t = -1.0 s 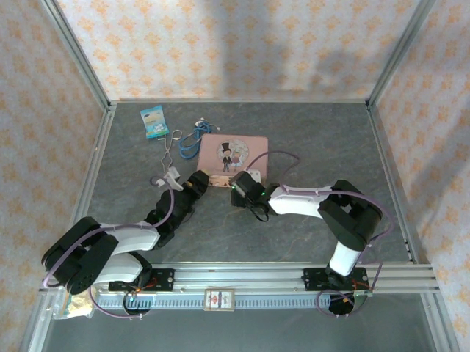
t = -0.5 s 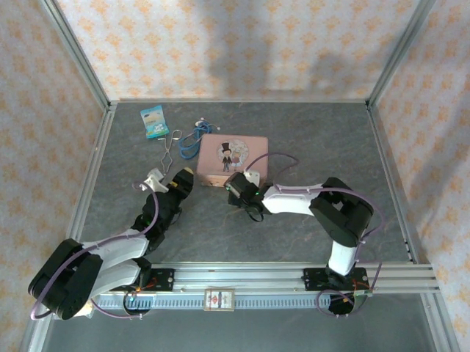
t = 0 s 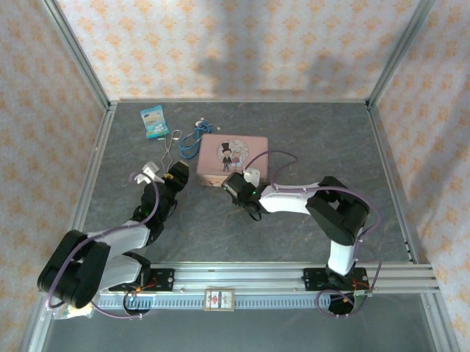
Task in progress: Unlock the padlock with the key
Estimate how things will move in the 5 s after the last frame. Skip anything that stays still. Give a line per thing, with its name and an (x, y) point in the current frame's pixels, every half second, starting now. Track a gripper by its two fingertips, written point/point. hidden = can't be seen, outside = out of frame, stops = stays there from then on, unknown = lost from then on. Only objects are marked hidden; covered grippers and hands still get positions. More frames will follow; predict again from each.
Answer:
robot's left gripper: (173, 172)/(182, 163) (186, 166)/(196, 158) (197, 167)/(204, 159) (201, 167)/(207, 160) (200, 167)/(207, 160) (198, 168)/(206, 160) (198, 167)/(205, 159) (196, 166)/(203, 159) (195, 167)/(203, 159) (196, 168)/(203, 160) (199, 172)/(206, 164)
robot's right gripper: (240, 193)/(248, 194) (248, 190)/(252, 191) (243, 188)/(245, 187) (238, 185)/(248, 184) (247, 187)/(260, 188) (245, 187)/(256, 188) (243, 185)/(258, 187) (245, 185)/(259, 186) (249, 181)/(255, 181) (248, 182)/(252, 182) (246, 181)/(250, 180)

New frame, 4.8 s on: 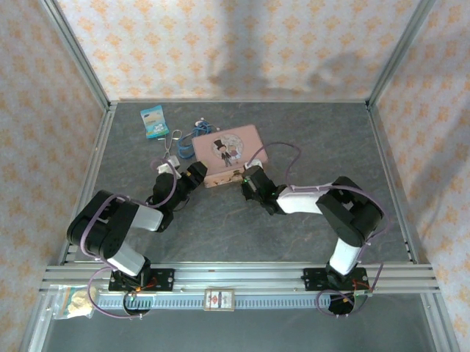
small brass padlock with key: hidden hidden hidden (229, 183) (254, 193) (269, 199) stops
robot's left gripper: (197, 171)/(205, 163) (199, 172)/(206, 165) (202, 170)/(209, 163) (198, 167)/(206, 159) (168, 157)/(183, 148) (155, 174)/(170, 164) (144, 176)/(163, 162) (123, 172)/(148, 159) (127, 169)/(153, 161) stops
robot's right gripper: (247, 183)/(251, 182) (245, 182)/(248, 181) (233, 180)/(236, 179) (235, 183)/(237, 182) (264, 192)/(267, 192) (273, 201)/(281, 202) (279, 170)/(296, 174) (323, 161)/(341, 168) (326, 160)/(350, 170) stops

